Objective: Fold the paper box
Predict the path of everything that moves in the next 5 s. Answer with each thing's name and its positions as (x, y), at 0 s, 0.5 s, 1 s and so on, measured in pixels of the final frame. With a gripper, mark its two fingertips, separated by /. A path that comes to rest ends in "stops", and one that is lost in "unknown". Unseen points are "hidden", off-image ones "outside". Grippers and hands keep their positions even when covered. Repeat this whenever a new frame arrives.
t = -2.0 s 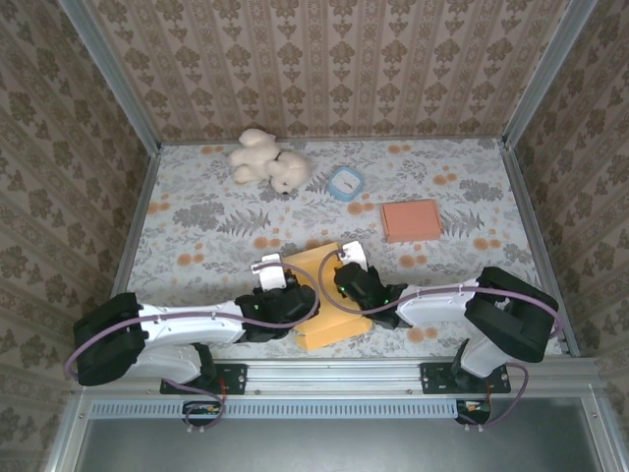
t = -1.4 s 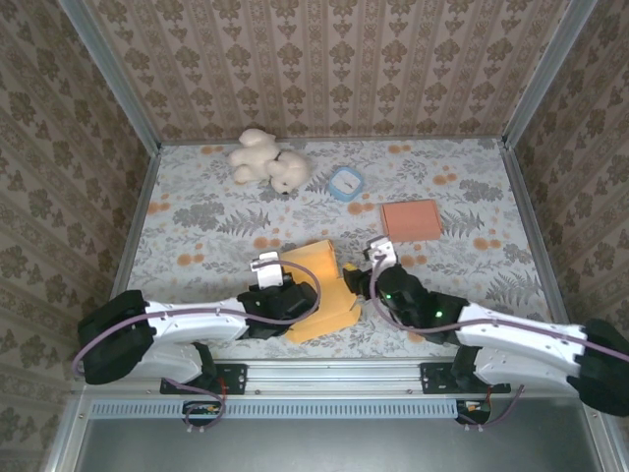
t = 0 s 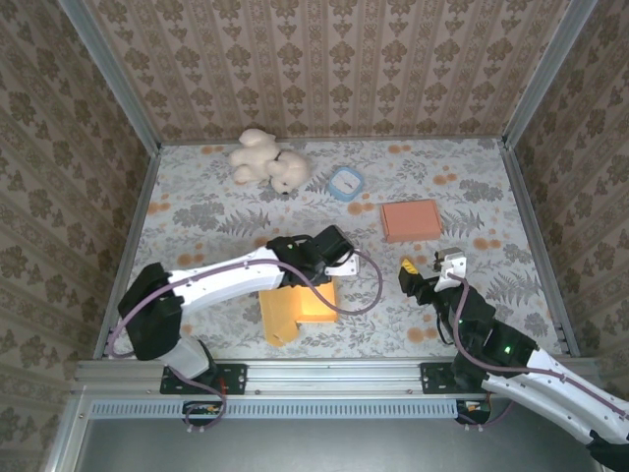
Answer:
yellow paper box: (298, 302) (303, 289) (308, 277) (311, 269) (311, 269) (311, 269) (310, 269) (308, 268) (306, 268) (306, 266) (320, 270)
robot's left gripper: (320, 257)/(320, 261) (334, 255)/(329, 266) (340, 248)/(334, 261) (309, 196)/(323, 214) (269, 239)/(295, 248) (276, 251)/(294, 257) (276, 252)/(289, 256) (277, 252)/(285, 254) (276, 249)/(281, 250) (274, 248)/(277, 248) (282, 254)/(284, 255)
robot's right gripper: (406, 260)/(435, 254) (407, 260)/(437, 254) (407, 261)/(436, 255) (406, 261)/(436, 254) (359, 267)/(385, 250) (332, 250)/(350, 236) (327, 254)/(338, 245) (327, 258)/(333, 254) (332, 267)/(336, 262) (333, 261)/(338, 254) (327, 256)/(339, 245)

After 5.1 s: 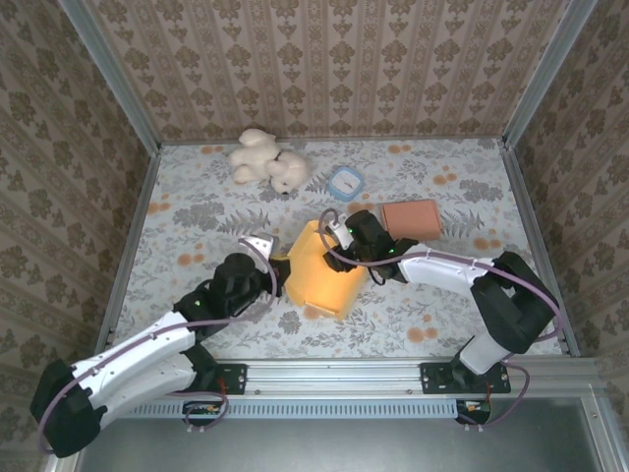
yellow paper box: (323, 271) (333, 277) (334, 277) (337, 278) (334, 278) (333, 274) (335, 274) (339, 294) (337, 300) (338, 286) (335, 283)
robot's left gripper: (286, 258)/(288, 259) (299, 262)/(301, 263) (305, 260)/(307, 262) (309, 260)/(311, 262) (308, 258)/(310, 260) (311, 254)/(313, 255) (317, 252)/(318, 253) (325, 270)/(325, 270) (322, 269)/(322, 270) (327, 265)/(327, 266) (324, 246)/(326, 262)
robot's right gripper: (327, 255)/(340, 245) (343, 265)/(354, 259) (352, 262)/(360, 258) (356, 267)/(359, 265) (352, 270)/(355, 268) (356, 262)/(373, 253) (381, 259)/(400, 246) (368, 264)/(380, 248) (364, 276)/(372, 258) (375, 257)/(391, 240) (379, 258)/(396, 243)

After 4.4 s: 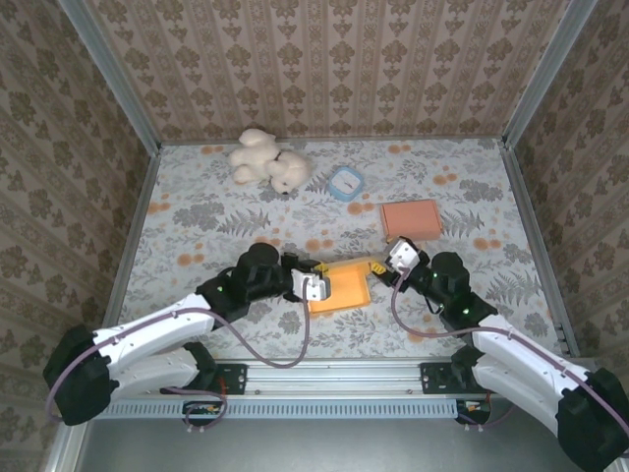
yellow paper box: (338, 286) (336, 284) (333, 281) (333, 281) (332, 282) (330, 282) (327, 282) (326, 283) (324, 280) (320, 278) (318, 279)
robot's left gripper: (325, 270)/(325, 270) (325, 249)/(326, 262) (288, 225)/(305, 243) (250, 260)/(270, 247) (263, 266)/(278, 245) (281, 267)/(296, 246) (292, 268)/(306, 247) (291, 273)/(303, 259) (285, 282)/(297, 269) (280, 283)/(292, 271) (278, 285)/(291, 271)
robot's right gripper: (373, 260)/(387, 243) (379, 258)/(396, 242) (380, 256)/(398, 241) (378, 256)/(396, 243) (375, 251)/(394, 242) (364, 253)/(382, 243) (350, 263)/(367, 251) (353, 275)/(369, 263) (356, 281)/(372, 269) (370, 276)/(388, 268) (346, 260)/(367, 252)

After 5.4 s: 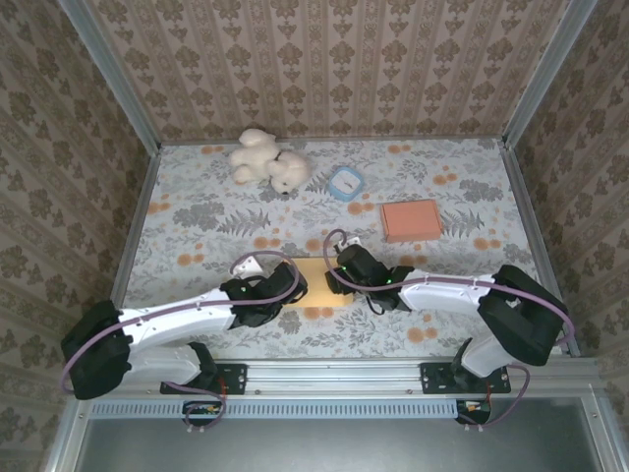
yellow paper box: (317, 282) (310, 285) (313, 289) (328, 291) (331, 288) (331, 287) (330, 286) stops
robot's left gripper: (267, 290)/(286, 272) (260, 293)/(281, 277) (266, 288)/(289, 276) (290, 278)/(312, 274) (296, 275)/(319, 273) (287, 284)/(319, 273) (285, 287)/(317, 274) (284, 292)/(316, 277) (285, 295)/(316, 280) (288, 299)/(317, 284) (292, 305)/(319, 287)
robot's right gripper: (332, 274)/(352, 267) (327, 277)/(348, 270) (335, 284)/(356, 278) (344, 288)/(365, 283) (349, 287)/(371, 283) (348, 286)/(370, 283) (344, 285)/(367, 282) (343, 284)/(366, 282) (342, 284)/(364, 281) stops

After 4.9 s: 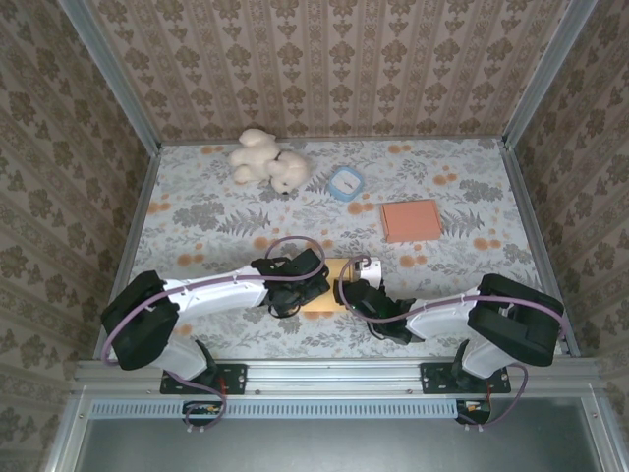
robot's left gripper: (291, 304)/(319, 287) (296, 309)/(321, 292) (298, 308)/(320, 291) (299, 304)/(321, 287) (297, 301)/(320, 282) (297, 303)/(320, 284) (299, 306)/(322, 286) (303, 311)/(327, 291) (307, 313)/(331, 293) (299, 300)/(321, 280) (302, 295)/(327, 275)
robot's right gripper: (340, 281)/(362, 280) (337, 282)/(359, 280) (337, 283)/(359, 281) (336, 288)/(362, 281) (340, 277)/(367, 269) (344, 275)/(364, 270) (348, 279)/(361, 278) (349, 278)/(360, 279) (350, 280)/(362, 281) (351, 286)/(362, 288) (357, 286)/(367, 288)

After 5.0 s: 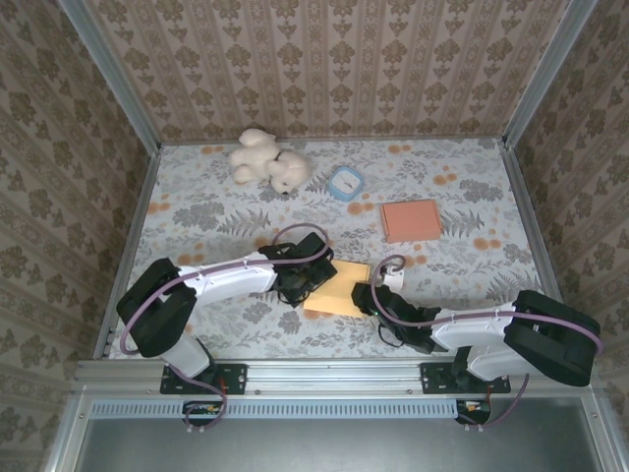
robot's left gripper: (303, 295)/(327, 275) (296, 295)/(323, 275) (297, 302)/(324, 285) (282, 299)/(309, 280) (287, 300)/(315, 282) (301, 299)/(328, 283) (309, 309)/(336, 294) (311, 313)/(338, 298) (312, 311)/(337, 295) (311, 308)/(335, 291) (308, 306)/(332, 290)

